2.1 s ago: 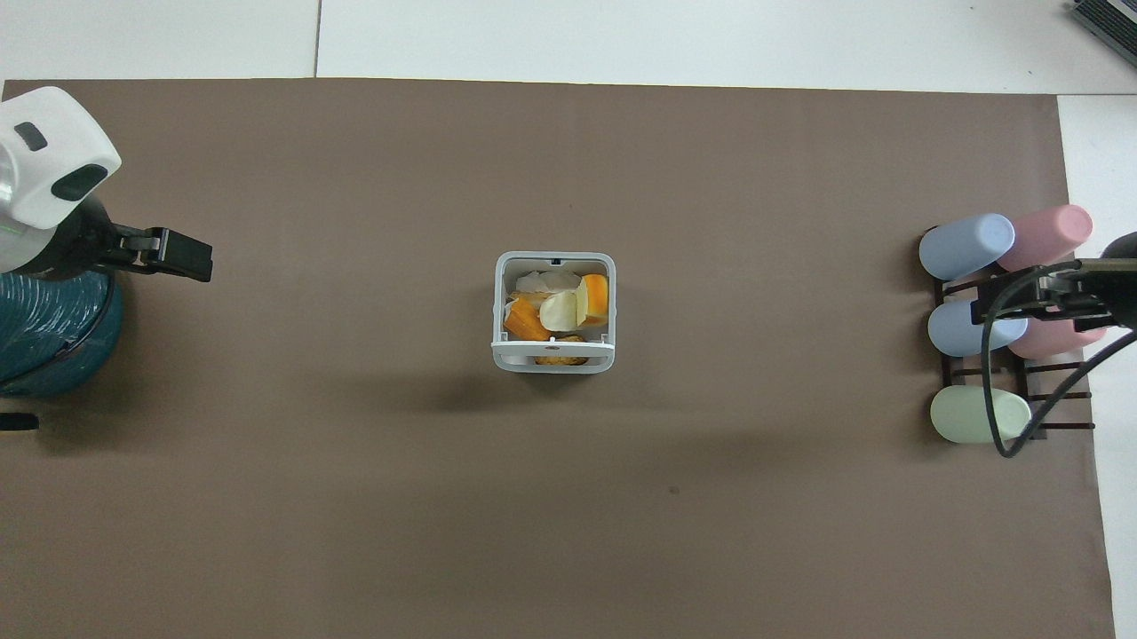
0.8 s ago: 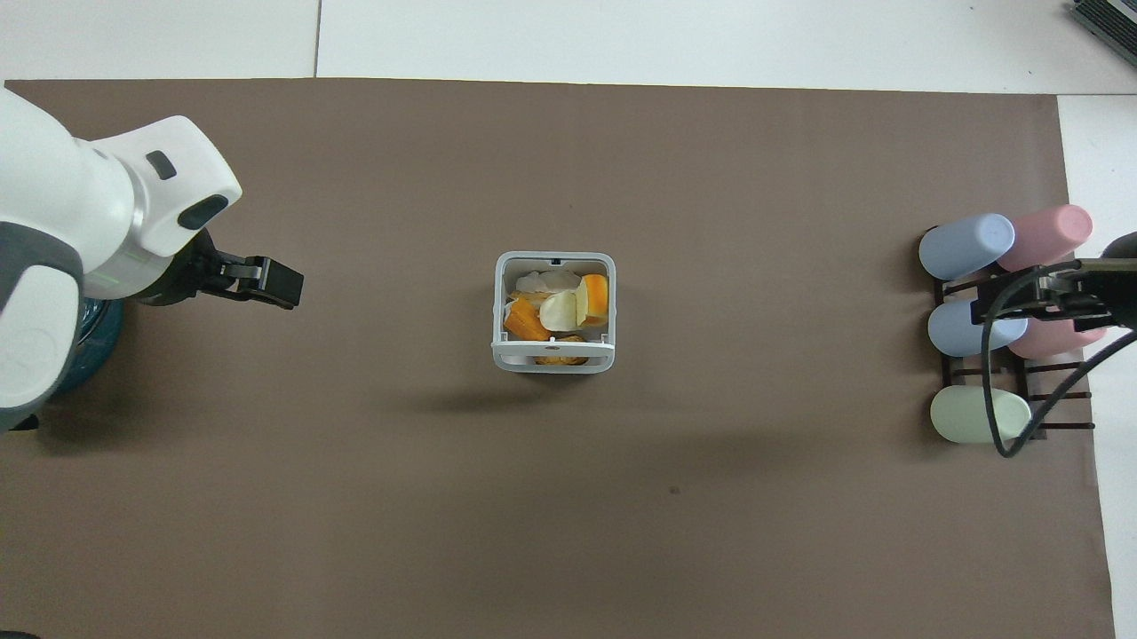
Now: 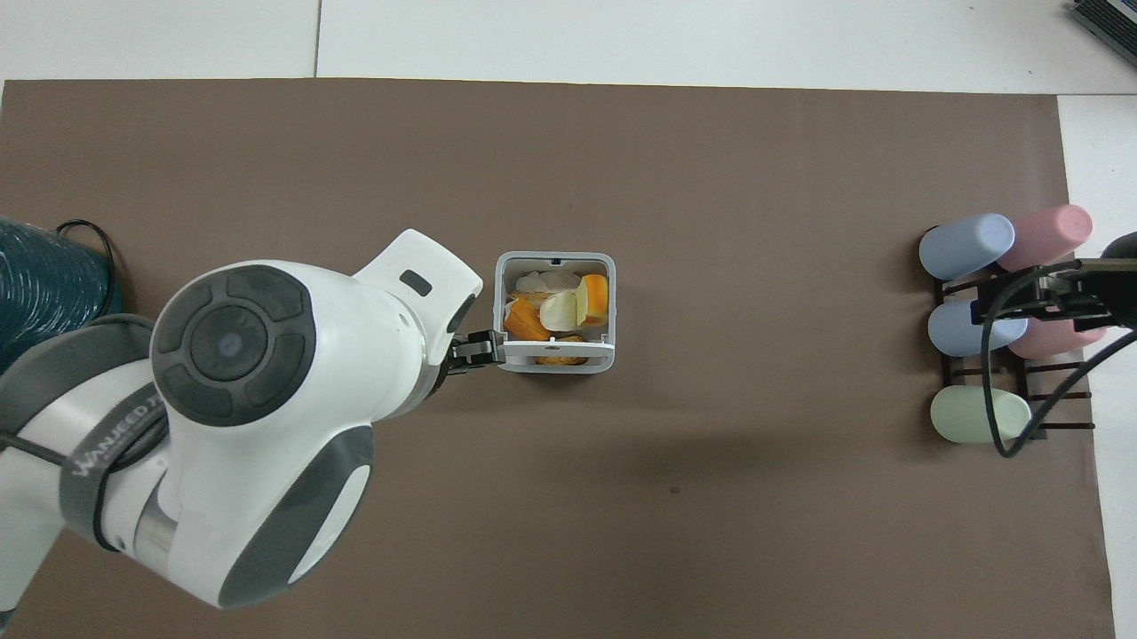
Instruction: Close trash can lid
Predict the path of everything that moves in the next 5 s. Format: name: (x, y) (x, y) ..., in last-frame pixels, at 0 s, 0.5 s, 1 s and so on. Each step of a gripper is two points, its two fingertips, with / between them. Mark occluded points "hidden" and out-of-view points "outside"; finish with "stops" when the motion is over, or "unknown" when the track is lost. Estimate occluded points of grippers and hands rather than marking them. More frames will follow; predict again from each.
white trash can lid: (554, 351) (554, 351) (554, 351) (554, 346) (554, 335) (554, 326) (554, 322) (554, 320) stops
robot's left gripper: (482, 352)/(406, 364) (523, 379)/(505, 385) (535, 400)/(534, 400) (552, 373)/(551, 374) (562, 328)/(561, 329) (551, 302)/(550, 302) (548, 295)/(547, 296) (549, 294)/(548, 295) (551, 288)/(550, 289) (555, 281)/(555, 282) (559, 276)/(559, 277)

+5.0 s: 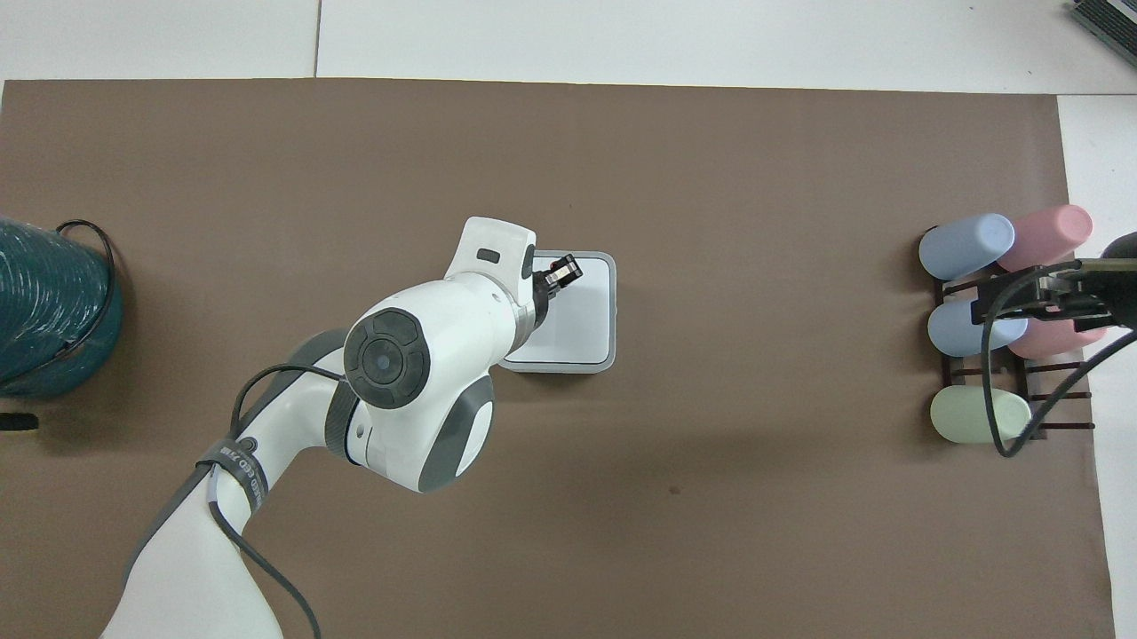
robot's left gripper: (559, 276)/(559, 277) (562, 272)/(561, 273) (564, 273)/(564, 274) (486, 257)/(485, 258) (368, 263)/(367, 263) (261, 286)/(260, 286) (211, 319)/(210, 319) (191, 346)/(190, 346) (148, 344)/(146, 344) (136, 334)/(135, 334) (146, 319)/(145, 319)

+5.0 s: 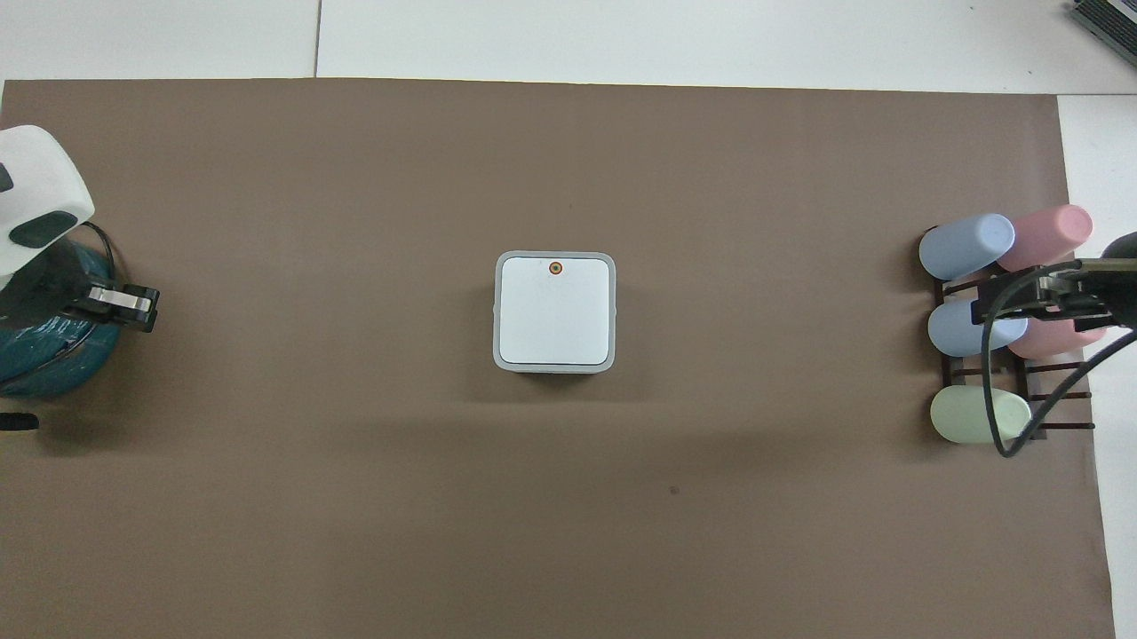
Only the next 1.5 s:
robot's left gripper: (145, 319)/(143, 319) (162, 322)/(155, 321) (203, 320)/(123, 306) (211, 320)/(115, 304)

